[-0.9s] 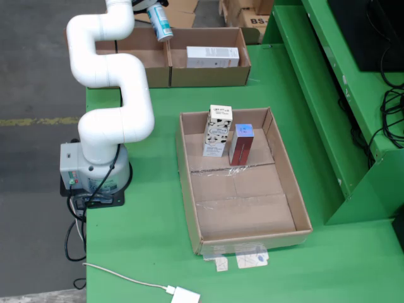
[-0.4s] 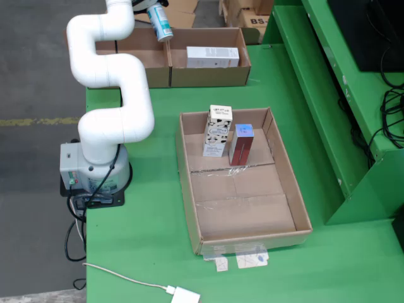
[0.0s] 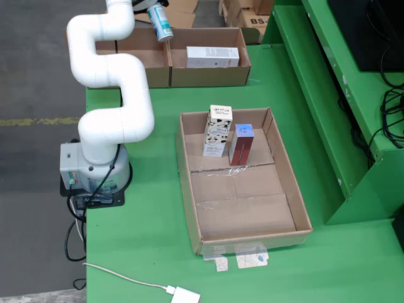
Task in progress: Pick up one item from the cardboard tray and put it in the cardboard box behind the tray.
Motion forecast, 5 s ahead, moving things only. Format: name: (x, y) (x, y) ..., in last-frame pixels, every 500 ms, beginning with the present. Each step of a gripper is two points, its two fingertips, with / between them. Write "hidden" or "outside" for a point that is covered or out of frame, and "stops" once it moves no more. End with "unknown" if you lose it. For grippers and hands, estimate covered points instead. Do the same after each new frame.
white and teal bottle: (159, 20) (158, 21) (151, 21) (150, 22) (148, 23) (144, 23) (138, 23) (113, 24) (102, 28) (92, 30) (91, 38)
black robot gripper: (146, 10)/(163, 4) (146, 11)/(163, 4) (138, 10)/(156, 4) (137, 11)/(155, 6) (136, 13)/(153, 7) (131, 13)/(150, 8) (127, 11)/(145, 7) (101, 10)/(120, 7) (91, 14)/(110, 11) (81, 16)/(99, 14) (80, 24)/(99, 23)

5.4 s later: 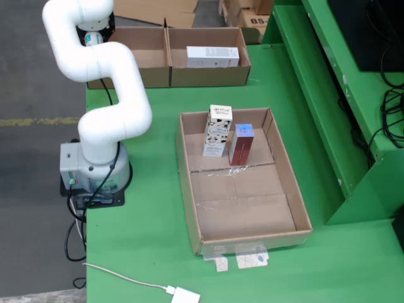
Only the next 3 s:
white and teal bottle: (95, 46) (107, 51) (125, 48) (146, 31) (147, 28) (147, 31) (146, 40)
black robot gripper: (84, 33)/(103, 32) (95, 40)/(114, 37) (113, 39)/(130, 33) (132, 22)/(149, 14) (133, 18)/(151, 11) (132, 16)/(154, 8) (130, 17)/(157, 7)

